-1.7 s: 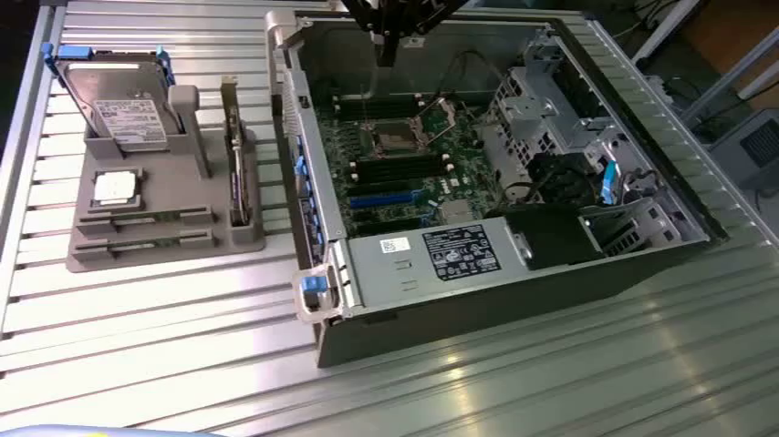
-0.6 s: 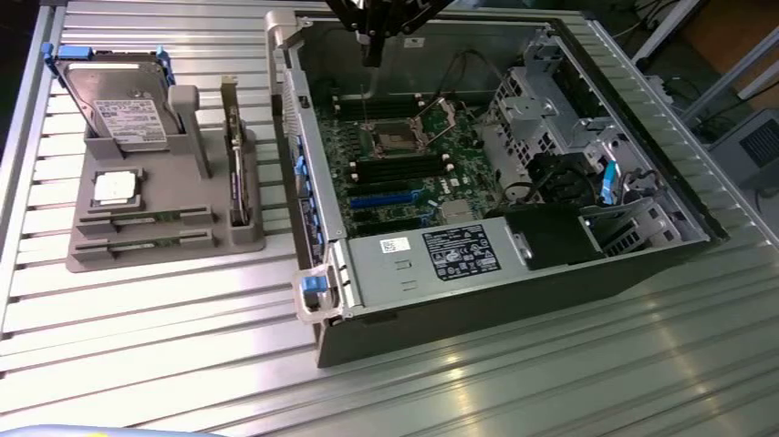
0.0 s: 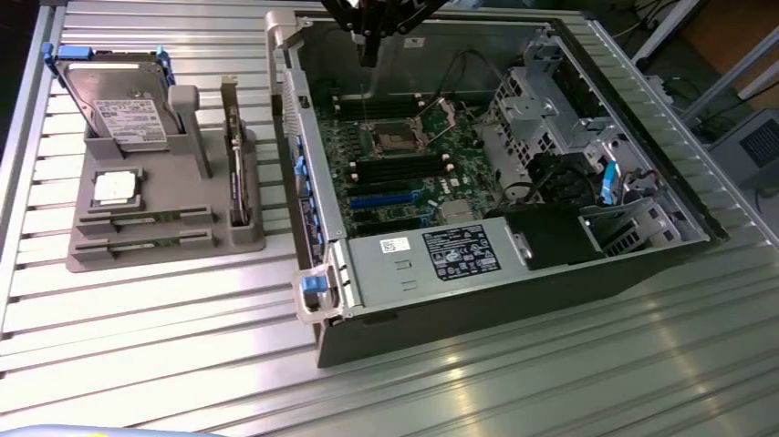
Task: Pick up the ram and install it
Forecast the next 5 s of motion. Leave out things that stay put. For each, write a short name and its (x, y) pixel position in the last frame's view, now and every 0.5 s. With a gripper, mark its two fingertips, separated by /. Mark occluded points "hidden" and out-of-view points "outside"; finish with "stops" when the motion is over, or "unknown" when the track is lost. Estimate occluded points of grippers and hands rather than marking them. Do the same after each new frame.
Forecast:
black robot gripper: (364, 66)/(372, 66) (361, 66)/(370, 66) (359, 66)/(367, 66) (357, 66)/(365, 66) (353, 66)/(362, 66) (350, 66)/(359, 66) (347, 66)/(355, 66) (341, 66)/(349, 66) (337, 66)/(346, 66) (333, 67)/(342, 67) (330, 67)/(338, 67)

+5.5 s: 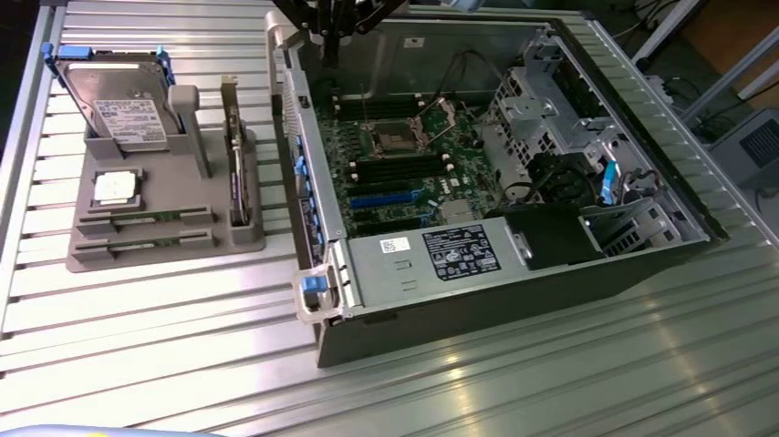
black robot gripper: (326, 67)/(335, 67) (322, 67)/(330, 67) (317, 67)/(326, 67) (314, 67)/(322, 67) (310, 67)/(319, 67) (306, 67)/(314, 67) (301, 67)/(309, 67) (297, 68)/(305, 68) (293, 68)/(301, 68) (289, 68)/(297, 68) (284, 68)/(293, 68)

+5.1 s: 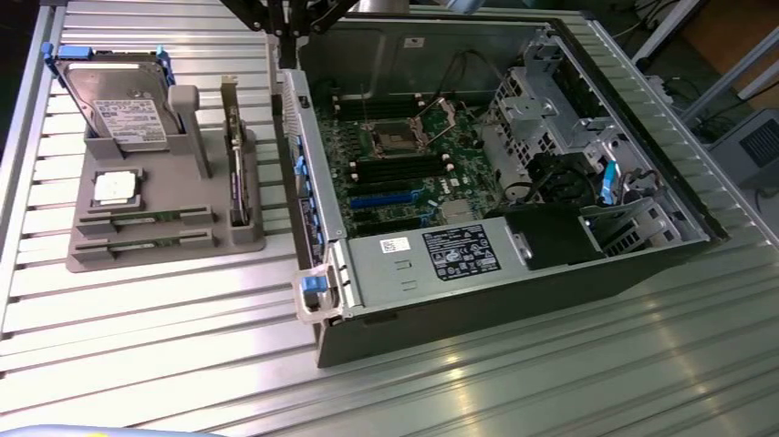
black robot gripper: (284, 68)/(292, 68) (276, 68)/(285, 68) (268, 69)/(277, 69) (260, 69)/(270, 69) (253, 69)/(262, 69) (245, 69)/(255, 69) (237, 69)/(247, 69) (231, 69)/(241, 69) (225, 69)/(235, 69) (220, 69)/(229, 69) (215, 70)/(225, 70)

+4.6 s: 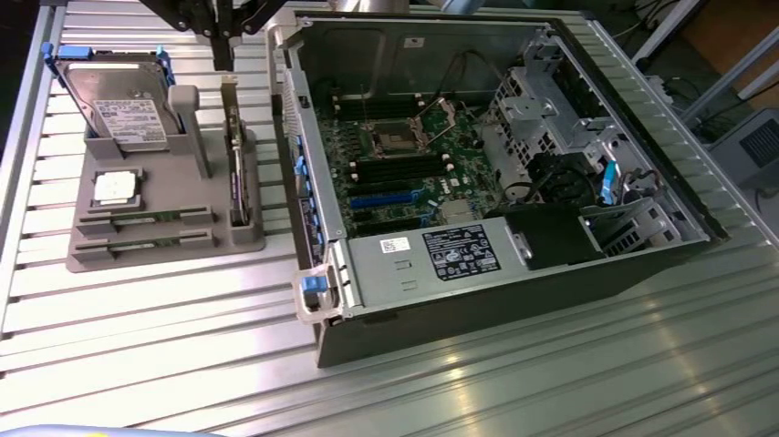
black robot gripper: (219, 69)/(229, 69) (215, 70)/(224, 70) (210, 70)/(219, 70) (204, 70)/(214, 70) (198, 70)/(208, 70) (189, 71)/(199, 71) (180, 71)/(190, 71) (172, 71)/(181, 71) (167, 72)/(177, 72) stops

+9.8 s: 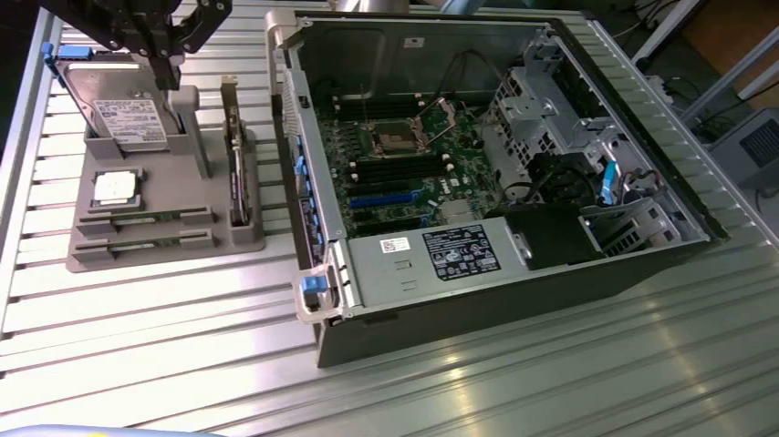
black robot gripper: (162, 89)/(173, 89) (162, 90)/(173, 90) (162, 92)/(173, 92) (162, 95)/(174, 95) (162, 98)/(174, 98) (162, 101)/(174, 101) stops

